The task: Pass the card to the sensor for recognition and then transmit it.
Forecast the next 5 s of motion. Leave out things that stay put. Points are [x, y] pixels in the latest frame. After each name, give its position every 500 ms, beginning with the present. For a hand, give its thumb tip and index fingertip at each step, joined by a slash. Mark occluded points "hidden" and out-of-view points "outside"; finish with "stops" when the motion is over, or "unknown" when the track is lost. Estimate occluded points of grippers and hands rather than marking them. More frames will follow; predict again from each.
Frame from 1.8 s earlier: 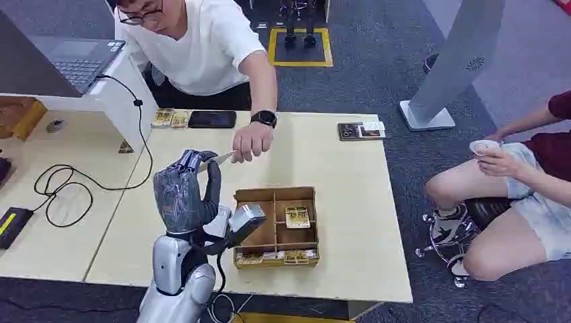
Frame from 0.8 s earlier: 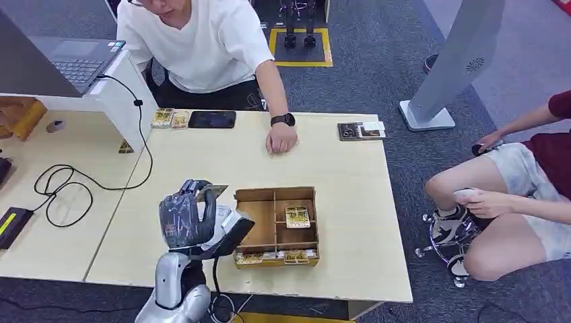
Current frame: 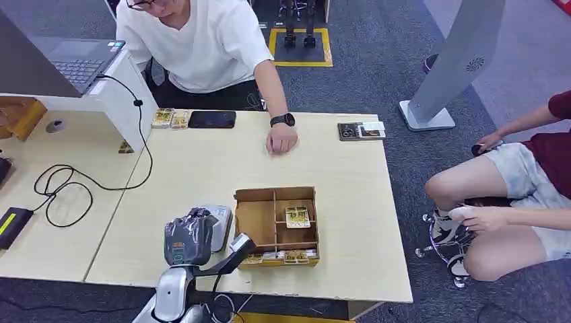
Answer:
yellow printed card: [204, 219] hidden hidden hidden hidden [210, 195] [202, 171] [205, 152] [211, 137] [174, 120] [161, 118]
white handheld controller: [464, 215] [463, 216] [462, 217] [464, 213] [478, 188] [485, 160] [470, 139] [468, 131] [470, 125] [509, 143] [547, 152]
five-fingered robot hand: [208, 220]/[206, 211] [209, 223]/[207, 214] [209, 226]/[208, 217] [210, 228]/[209, 220] [210, 228]/[209, 220] [210, 204]/[210, 195] [200, 172]/[201, 163] [204, 155]/[204, 146] [211, 142]/[211, 134] [238, 163]/[210, 114] [240, 198]/[211, 145]
human hand with wristwatch on the left: [267, 146]/[271, 154] [267, 147]/[272, 155] [268, 147]/[272, 155] [268, 147]/[272, 155] [267, 146]/[271, 154] [233, 134]/[237, 141] [200, 122]/[206, 137] [203, 127]/[208, 139] [213, 135]/[218, 142] [173, 124]/[178, 132] [146, 115]/[150, 124]
human hand with white controller on the right: [463, 211]/[452, 219] [462, 212]/[451, 219] [460, 213]/[450, 220] [462, 209]/[452, 216] [477, 185]/[466, 191] [483, 159]/[473, 166] [469, 138]/[460, 147] [466, 130]/[457, 138] [468, 124]/[458, 131] [504, 140]/[493, 147] [543, 148]/[532, 156]

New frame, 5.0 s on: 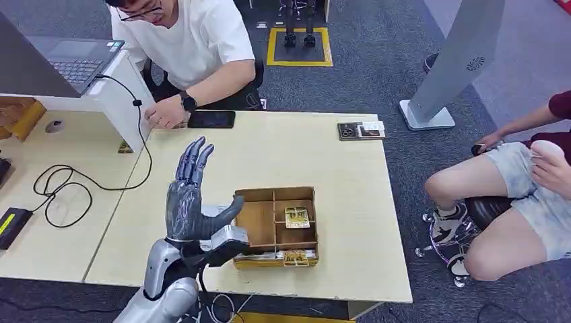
white handheld controller: [547, 152] [547, 159] [532, 164] [519, 169] [514, 175] [509, 179] [509, 179] [511, 178] [514, 176] [523, 167] [522, 166]
five-fingered robot hand: [240, 198]/[211, 145] [247, 245]/[226, 190] [250, 268]/[252, 222] [247, 277]/[270, 244] [246, 275]/[268, 243] [245, 272]/[265, 242] [246, 270]/[263, 247] [247, 268]/[260, 253] [247, 267]/[256, 258] [245, 262]/[251, 256] [226, 241]/[236, 237]
human hand with wristwatch on the left: [146, 115]/[150, 124] [190, 117]/[188, 130] [194, 119]/[193, 135] [193, 121]/[194, 138] [206, 121]/[209, 133] [218, 119]/[222, 129] [224, 113]/[221, 126] stops
human hand with white controller on the right: [543, 148]/[532, 156] [543, 156]/[533, 165] [528, 161]/[519, 169] [515, 165]/[507, 172] [510, 172]/[501, 178] [507, 177]/[496, 182] [506, 177]/[496, 183] [509, 177]/[499, 182] [512, 175]/[502, 180] [521, 166]/[511, 173] [519, 164]/[508, 171]

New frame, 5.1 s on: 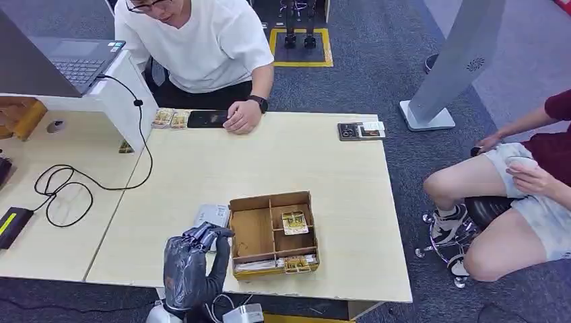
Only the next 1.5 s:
white handheld controller: [522, 166] [534, 162] [555, 154] [561, 151]
five-fingered robot hand: [222, 236]/[233, 233] [216, 232]/[223, 222] [234, 240]/[227, 216] [255, 272]/[227, 228]
human hand with wristwatch on the left: [228, 114]/[224, 126] [229, 128]/[228, 139] [237, 185]/[249, 190] [252, 186]/[261, 192]
human hand with white controller on the right: [518, 164]/[508, 170] [529, 161]/[519, 167] [550, 152]/[540, 162] [558, 148]/[546, 158]

